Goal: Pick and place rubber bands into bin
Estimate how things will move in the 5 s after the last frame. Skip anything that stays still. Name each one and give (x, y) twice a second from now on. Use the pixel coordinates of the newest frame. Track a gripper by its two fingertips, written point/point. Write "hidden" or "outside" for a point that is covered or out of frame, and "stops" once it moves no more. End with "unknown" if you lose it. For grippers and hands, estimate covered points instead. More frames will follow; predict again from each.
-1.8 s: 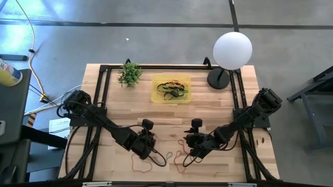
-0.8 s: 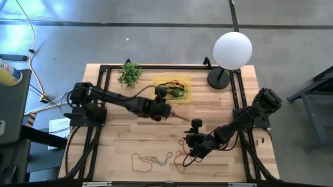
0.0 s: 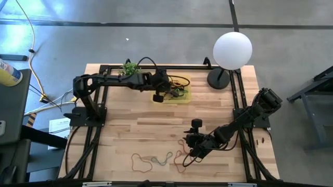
robot's left gripper: (167, 85)/(167, 86) (168, 87)/(166, 93) (161, 112)/(158, 116) (151, 143)/(148, 146) (144, 157)/(141, 160) (144, 155)/(141, 159) (144, 157)/(141, 160) (143, 160)/(140, 163) (143, 160)/(140, 163) (144, 159)/(144, 159) (147, 151)/(147, 151)
robot's right gripper: (183, 138)/(184, 133) (183, 139)/(184, 134) (188, 152)/(188, 147) (189, 158)/(190, 153) (189, 159)/(188, 154) (189, 157)/(188, 152) stops

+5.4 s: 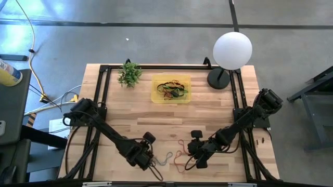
red rubber band: (145, 162) (145, 158) (147, 151) (149, 140) (159, 118) (170, 96) (169, 93) stops
robot's left gripper: (147, 148)/(147, 148) (148, 146)/(148, 146) (149, 141)/(149, 141) (153, 131)/(153, 131) (163, 111)/(163, 111) (171, 85)/(171, 85) (170, 77)/(170, 77) (171, 83)/(171, 83) (171, 85)/(171, 85) (172, 86)/(172, 88) (173, 85)/(172, 92)
robot's right gripper: (188, 155)/(188, 150) (188, 155)/(187, 149) (188, 154)/(187, 149) (187, 153)/(186, 148) (186, 150)/(185, 145) (185, 148)/(185, 143) (184, 144)/(184, 139) stops

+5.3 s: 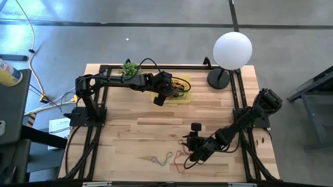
robot's left gripper: (173, 87)/(170, 95) (171, 110)/(167, 118) (162, 139)/(156, 146) (158, 143)/(153, 151) (156, 142)/(152, 149) (153, 140)/(149, 147) stops
robot's right gripper: (182, 143)/(182, 138) (188, 143)/(189, 138) (192, 154)/(192, 149) (189, 157)/(189, 152) (185, 154)/(186, 150) (181, 153)/(183, 149) (184, 149)/(185, 146) (185, 148)/(185, 147) (185, 146)/(185, 146) (184, 139)/(184, 139) (184, 146)/(184, 144)

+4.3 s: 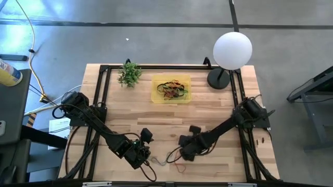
robot's right gripper: (186, 142)/(186, 142) (183, 140)/(183, 140) (181, 150)/(183, 144) (181, 149)/(184, 142) (180, 150)/(182, 146) (182, 148)/(183, 146) (183, 146)/(183, 146) (180, 138)/(181, 138) (178, 132)/(178, 132) (179, 136)/(179, 136) (180, 142)/(180, 134)

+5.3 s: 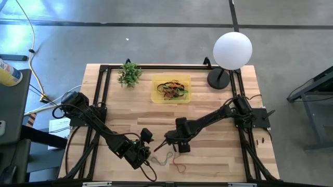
robot's right gripper: (181, 140)/(180, 133) (178, 139)/(177, 133) (181, 138)/(180, 133) (180, 137)/(180, 135) (180, 135)/(180, 135) (181, 132)/(181, 132) (181, 129)/(181, 129) (179, 124)/(179, 124) (177, 115)/(177, 115) (178, 98)/(178, 98) (174, 84)/(174, 84)

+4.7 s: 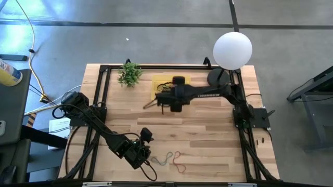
robot's left gripper: (154, 140)/(150, 146) (154, 140)/(150, 146) (154, 140)/(150, 146) (154, 140)/(150, 147) (156, 151)/(151, 159) (161, 156)/(157, 164) (162, 157)/(158, 165) (161, 159)/(158, 164) (161, 159)/(157, 166) (160, 159)/(157, 165) (160, 160)/(159, 163)
robot's right gripper: (177, 92)/(177, 92) (173, 81)/(173, 81) (174, 84)/(174, 84) (172, 90)/(174, 85) (171, 108)/(171, 102) (185, 128)/(186, 121) (196, 140)/(198, 134) stops

